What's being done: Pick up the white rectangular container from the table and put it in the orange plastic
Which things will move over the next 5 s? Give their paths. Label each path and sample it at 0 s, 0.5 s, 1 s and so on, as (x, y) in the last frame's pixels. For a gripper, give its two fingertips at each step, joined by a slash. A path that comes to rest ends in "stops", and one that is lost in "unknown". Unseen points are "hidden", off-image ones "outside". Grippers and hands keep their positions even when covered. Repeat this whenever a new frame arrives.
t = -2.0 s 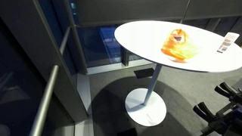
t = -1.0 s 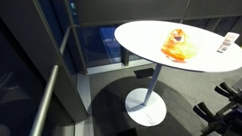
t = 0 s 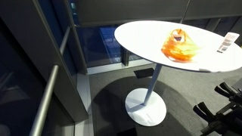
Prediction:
white rectangular tube container: (228, 43) (228, 43) (228, 43) (228, 43) (228, 43) (228, 43) (228, 43) (228, 43) (228, 43) (229, 42) (228, 33)
gripper: outside outside outside (232, 8)/(224, 10) (230, 19)/(226, 22) (231, 25)/(227, 29) (232, 30)/(229, 34) (233, 34)/(230, 39) (233, 39)/(231, 41) (233, 38)/(232, 40) (234, 28)/(233, 30)

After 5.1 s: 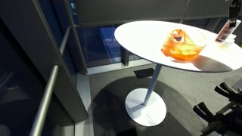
white rectangular tube container: (228, 31) (218, 23) (209, 21) (203, 26) (198, 30) (194, 33) (191, 37) (190, 37) stops
gripper: (234, 26)/(233, 28) (226, 16)/(225, 18) (216, 14)/(216, 15) (210, 20)/(209, 21) (204, 24)/(203, 25) (199, 28)/(197, 30) (197, 31)/(195, 33) (198, 28)/(195, 30) (208, 18)/(201, 21) (222, 2)/(209, 3) outside

